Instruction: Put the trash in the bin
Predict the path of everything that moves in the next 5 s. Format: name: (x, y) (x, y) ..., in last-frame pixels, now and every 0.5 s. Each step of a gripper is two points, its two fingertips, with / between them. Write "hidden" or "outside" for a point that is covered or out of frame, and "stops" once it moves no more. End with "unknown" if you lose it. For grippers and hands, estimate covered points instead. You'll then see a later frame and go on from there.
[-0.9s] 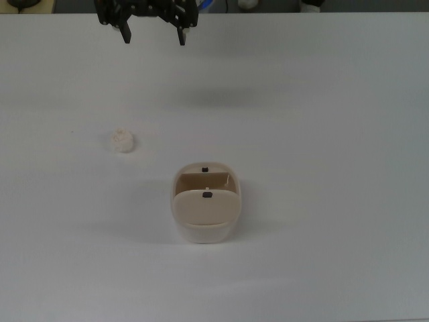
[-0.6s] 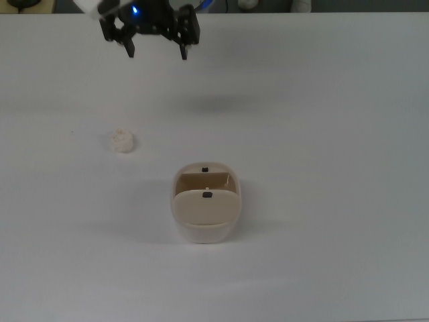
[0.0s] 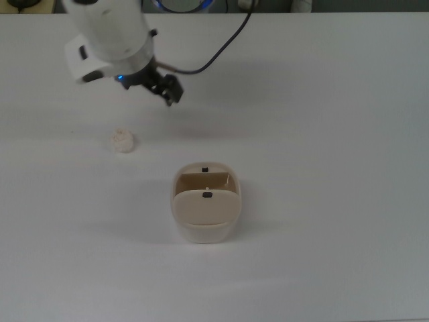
crumpled white paper ball: (123, 140) (123, 140) (123, 140) (124, 139) (131, 134) (154, 141) (198, 167) hidden hidden hidden hidden
gripper: (129, 87)/(168, 102) (104, 114)/(137, 132) (105, 127)/(137, 145) (112, 135)/(132, 146) (108, 134)/(122, 139) (151, 139)/(166, 140) (191, 170)/(210, 168) (186, 181)/(228, 176) (166, 122)/(212, 120) (137, 52)/(186, 55) (138, 39)/(189, 38)

